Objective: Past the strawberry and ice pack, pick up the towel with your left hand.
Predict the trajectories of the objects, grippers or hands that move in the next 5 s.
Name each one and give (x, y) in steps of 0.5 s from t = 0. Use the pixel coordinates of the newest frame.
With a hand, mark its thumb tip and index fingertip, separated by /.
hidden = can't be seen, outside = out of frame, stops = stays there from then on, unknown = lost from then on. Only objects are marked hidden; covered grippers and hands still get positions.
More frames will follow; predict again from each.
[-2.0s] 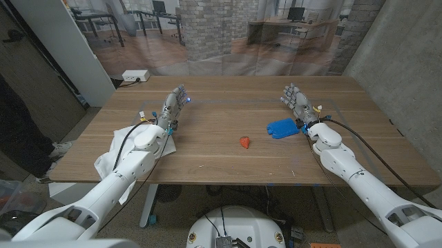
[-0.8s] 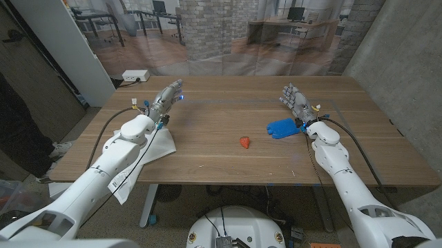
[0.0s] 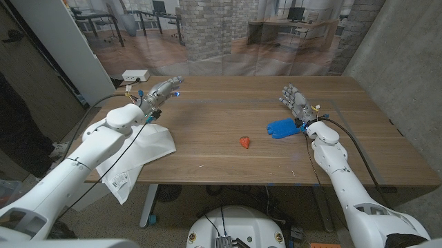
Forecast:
left robot hand: (178, 94)/(183, 79) (174, 93)/(182, 79) (169, 92)/(180, 79) (163, 93)/(176, 80) (157, 94)/(172, 82) (153, 96)/(170, 85) (149, 98)/(169, 89) (146, 100)/(168, 93) (142, 103)/(165, 100) (139, 107)/(163, 108) (136, 111)/(160, 116)

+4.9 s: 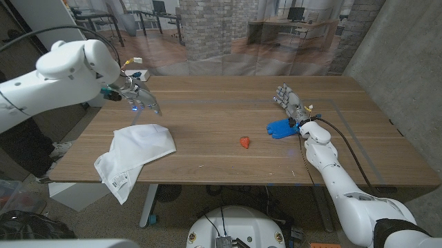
left robot hand: (136, 110)/(160, 115) (135, 112)/(157, 121) (134, 114)/(154, 126) (132, 118)/(151, 131) (129, 122)/(147, 136) (127, 125)/(142, 139) (127, 128)/(143, 141) (129, 130)/(145, 144) (130, 133)/(145, 147) (129, 135)/(143, 149) (128, 137)/(141, 150)

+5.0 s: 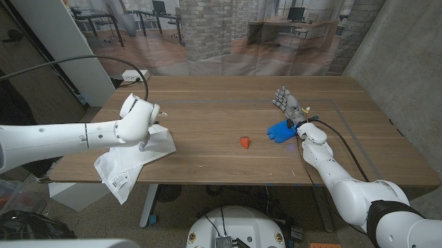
white towel: (134, 156) (134, 156) (134, 156) (134, 157) (133, 157) (133, 158) (133, 158) (133, 158) (135, 152) (139, 147) (144, 142)
left robot hand: (128, 137)/(141, 150) (129, 138)/(140, 150) (132, 139)/(142, 148) (135, 140)/(144, 146) (137, 140)/(144, 144) (139, 140)/(144, 143) (139, 141)/(144, 143) (139, 140)/(145, 142) (141, 130)/(147, 131) (144, 119)/(150, 121) (149, 109)/(155, 110)

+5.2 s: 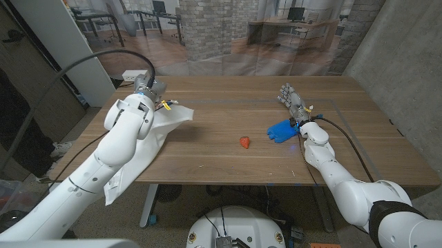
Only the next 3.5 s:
white towel: (146, 140) (154, 132) (162, 125) (169, 117) (175, 109) (176, 101) (178, 94) (180, 91)
left robot hand: (151, 105)/(157, 106) (156, 97)/(162, 98) (161, 90)/(166, 90) (163, 84)/(168, 83) (164, 76)/(169, 74) (163, 66)/(169, 63) (161, 57)/(168, 53) (160, 52)/(166, 47)

